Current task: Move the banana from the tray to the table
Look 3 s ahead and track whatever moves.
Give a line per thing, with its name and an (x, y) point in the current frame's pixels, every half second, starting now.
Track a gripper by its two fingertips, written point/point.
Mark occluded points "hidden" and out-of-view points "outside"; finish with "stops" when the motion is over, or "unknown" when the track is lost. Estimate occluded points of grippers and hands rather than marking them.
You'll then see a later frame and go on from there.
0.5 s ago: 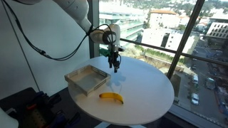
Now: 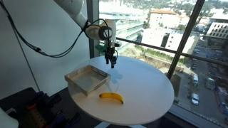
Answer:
gripper: (112, 68)/(108, 64) (109, 64)/(104, 61) (106, 63)/(101, 60) (101, 60)/(96, 57) (96, 57)/(90, 54) (93, 56)/(87, 52) (92, 56)/(87, 52)

